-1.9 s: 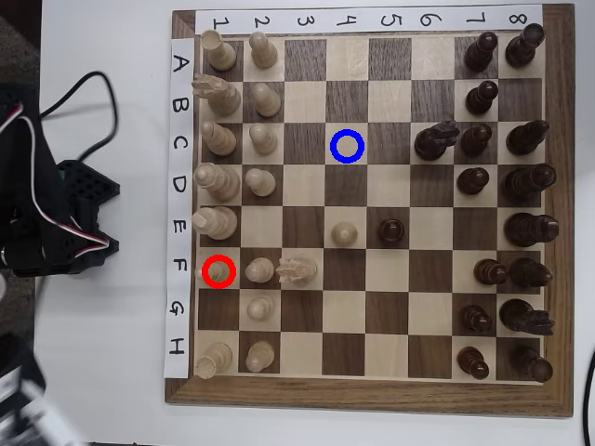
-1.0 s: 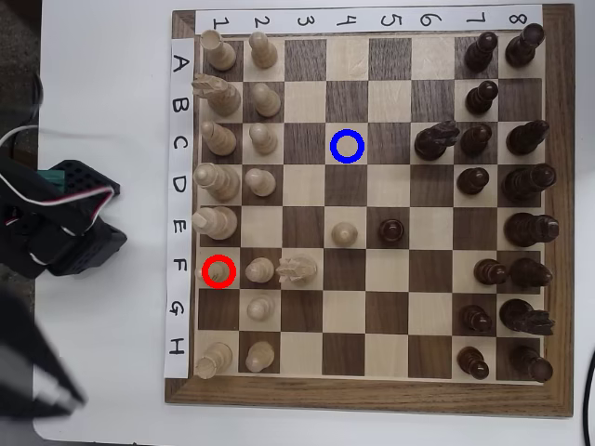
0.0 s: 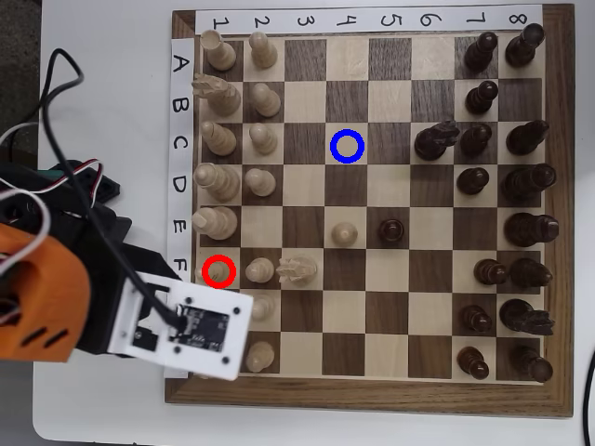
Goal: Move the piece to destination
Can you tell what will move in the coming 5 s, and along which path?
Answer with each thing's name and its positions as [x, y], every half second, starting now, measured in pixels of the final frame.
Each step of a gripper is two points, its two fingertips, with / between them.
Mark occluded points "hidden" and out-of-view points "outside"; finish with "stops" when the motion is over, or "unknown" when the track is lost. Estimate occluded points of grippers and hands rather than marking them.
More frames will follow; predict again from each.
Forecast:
gripper: [190, 304]/[181, 327] [187, 291]/[180, 315] [195, 268]/[188, 290] [200, 255]/[191, 284] [203, 255]/[194, 285] [204, 257]/[195, 286] [207, 264]/[198, 292] [205, 267]/[196, 293] [206, 268]/[198, 293] [207, 267]/[200, 291] [207, 265]/[201, 285]

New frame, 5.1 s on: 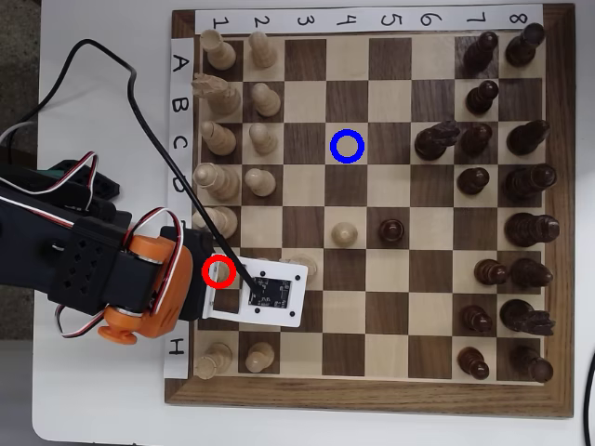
white chess bishop: [215, 272] [215, 272] [215, 272] [215, 272] [215, 278] [210, 291] hidden [232, 291] [282, 176] [317, 118] [328, 121]
gripper: [207, 265]/[201, 285] [210, 264]/[204, 285] [210, 264]/[205, 278] [210, 264]/[206, 276] [210, 272]/[206, 284] [194, 277]/[190, 290] [187, 290]/[183, 304] [203, 276]/[199, 292] [267, 138]/[269, 154] [315, 105]/[318, 119] [318, 122]/[318, 135]

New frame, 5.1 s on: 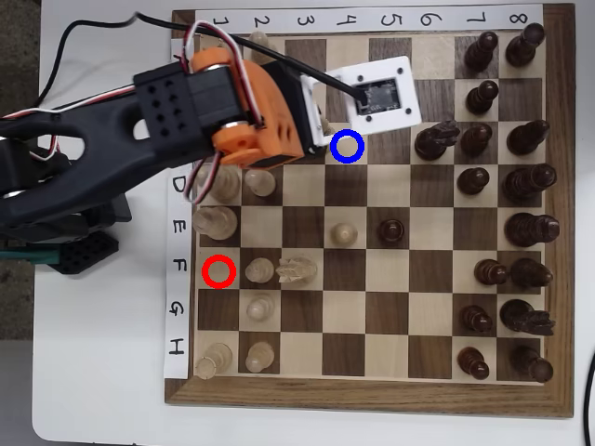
white chess bishop: [329, 123] [341, 136] [345, 140] [347, 142] [347, 142] [347, 142] [347, 142] hidden hidden [347, 142] [347, 142]
gripper: [319, 124]/[320, 137] [342, 124]/[343, 137] [350, 125]/[350, 137] [347, 130]/[348, 142] [348, 131]/[348, 143] [347, 132]/[348, 145] [340, 136]/[340, 167] [315, 140]/[316, 162] [290, 152]/[290, 152] [235, 206]/[235, 206] [135, 413]/[134, 414]

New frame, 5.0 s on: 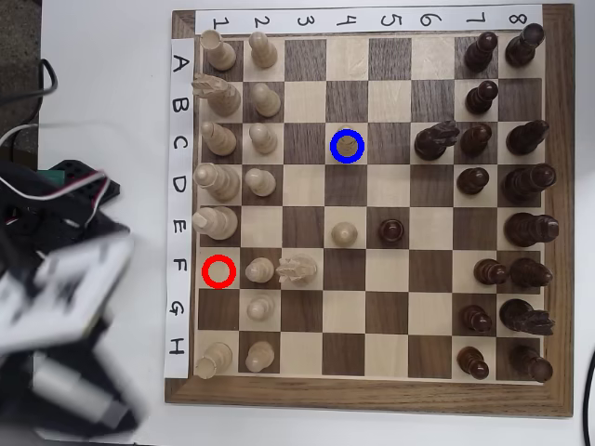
gripper: [135, 413]/[134, 414] outside outside [49, 436]/[49, 436] [61, 413]/[61, 413] [67, 396]/[67, 396] [69, 379]/[69, 379] [72, 373]/[72, 374] stops

